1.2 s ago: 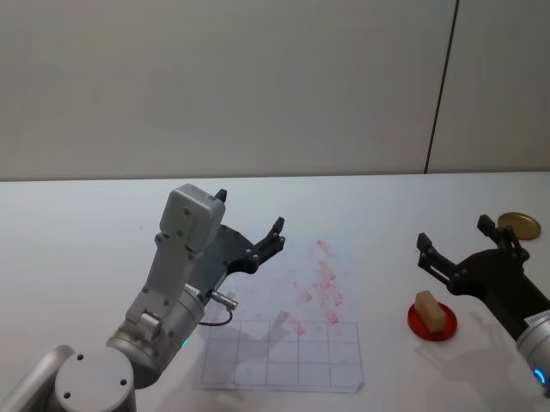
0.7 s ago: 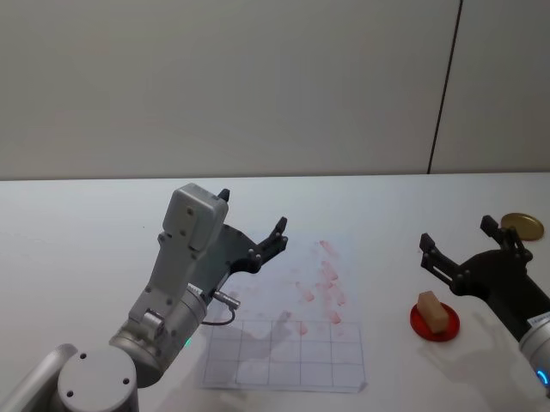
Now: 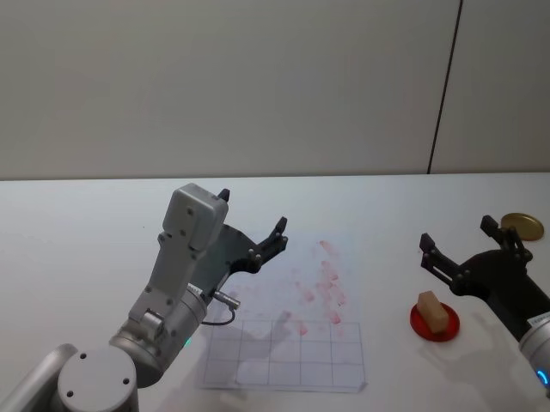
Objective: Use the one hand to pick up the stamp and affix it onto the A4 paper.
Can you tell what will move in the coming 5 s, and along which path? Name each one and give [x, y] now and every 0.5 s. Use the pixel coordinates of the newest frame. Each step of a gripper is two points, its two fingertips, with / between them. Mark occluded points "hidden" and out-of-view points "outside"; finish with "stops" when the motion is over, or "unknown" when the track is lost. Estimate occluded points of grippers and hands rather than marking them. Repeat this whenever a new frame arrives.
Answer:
wooden stamp: [432, 312] [432, 312] [432, 312] [432, 312] [432, 312] [434, 312] [443, 315] [432, 288] [396, 272] [342, 285] [316, 301]
red ink pad: [435, 322] [435, 322] [435, 322] [435, 322] [434, 321] [435, 320] [445, 319] stops
robot's right gripper: [422, 242]/[479, 223] [421, 243]/[478, 225] [416, 263]/[472, 248] [406, 287]/[460, 274] [408, 302]/[440, 294] [421, 309]/[433, 306] [431, 313]/[443, 311] [428, 288]/[441, 285] [383, 261]/[396, 257] [324, 285]/[335, 279] [303, 300]/[314, 294]

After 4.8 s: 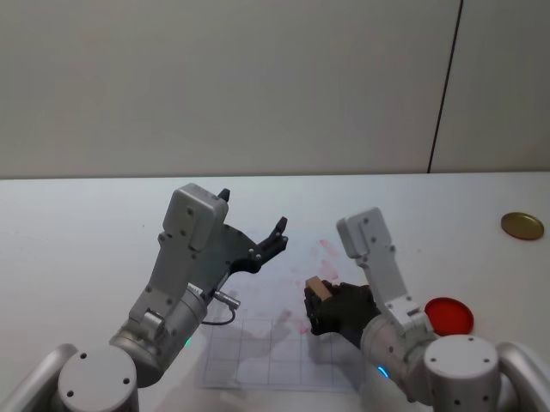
wooden stamp: [320, 296] [311, 304] [305, 303] [306, 281] [333, 229] [380, 250] [421, 271] [439, 295] [444, 306] stops
robot's right gripper: [306, 295]/[317, 290] [299, 303]/[310, 298] [296, 305]/[307, 300] [296, 280]/[307, 275] [322, 227]/[333, 222] [368, 236]/[380, 232] [410, 268]/[423, 265] [426, 292]/[439, 289] [431, 301]/[445, 299] [417, 291]/[457, 283] [407, 266]/[465, 252]

